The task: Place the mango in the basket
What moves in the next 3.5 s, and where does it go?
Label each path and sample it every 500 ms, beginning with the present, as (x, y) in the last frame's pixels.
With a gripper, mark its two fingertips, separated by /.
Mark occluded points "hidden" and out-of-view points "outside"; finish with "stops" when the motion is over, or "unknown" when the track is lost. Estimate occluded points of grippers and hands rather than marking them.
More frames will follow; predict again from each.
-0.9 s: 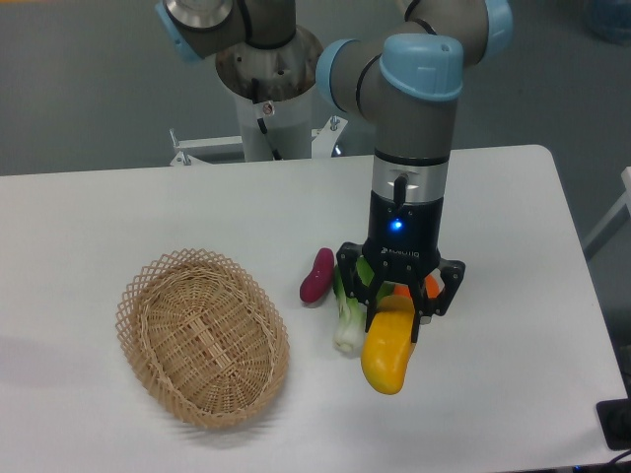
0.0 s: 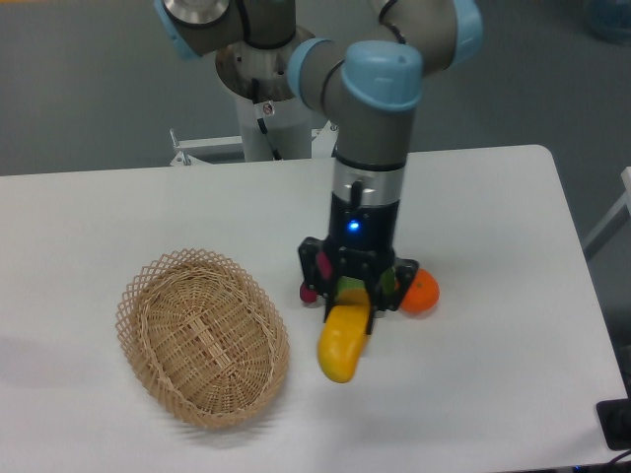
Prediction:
yellow mango: (344, 337) (262, 333) (205, 328) (203, 323) (198, 318) stops
gripper: (370, 330)/(338, 322) (283, 324)/(256, 315) (216, 323)/(195, 311) (201, 313)/(181, 300) (207, 316)/(171, 292) (209, 324)/(167, 299) (279, 324)/(227, 307) (372, 310)/(313, 296)

